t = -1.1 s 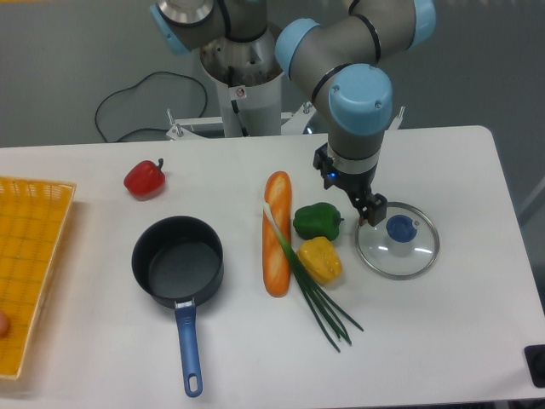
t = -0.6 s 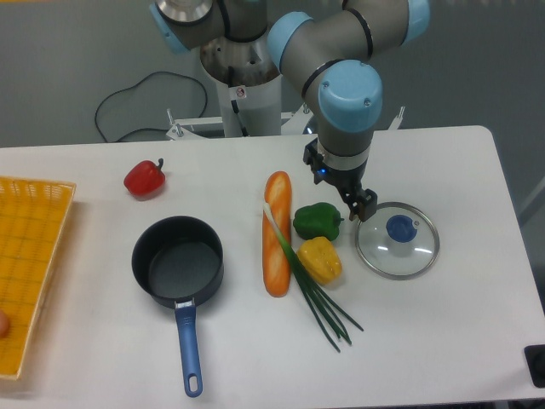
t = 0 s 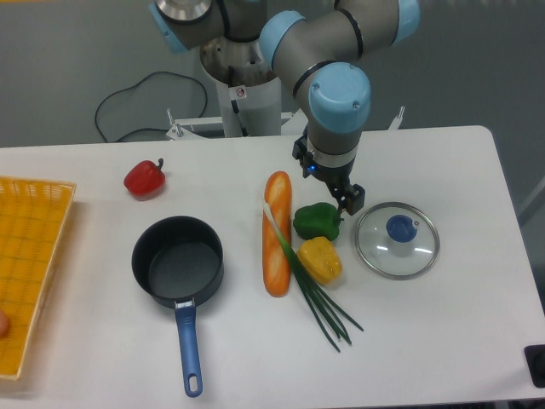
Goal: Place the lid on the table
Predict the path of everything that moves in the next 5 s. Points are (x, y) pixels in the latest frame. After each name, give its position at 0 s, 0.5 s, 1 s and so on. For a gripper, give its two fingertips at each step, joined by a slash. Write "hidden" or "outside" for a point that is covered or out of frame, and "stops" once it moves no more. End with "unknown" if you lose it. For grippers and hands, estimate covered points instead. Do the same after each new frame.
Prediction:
gripper: (340, 208)/(309, 176) (338, 205)/(301, 178) (336, 205)/(297, 182) (338, 208)/(298, 184) (381, 238)/(350, 205) (406, 245)/(378, 209) (416, 243)/(390, 208) (414, 251)/(389, 216) (410, 251)/(386, 216) (409, 245)/(390, 218) (405, 240)/(394, 224)

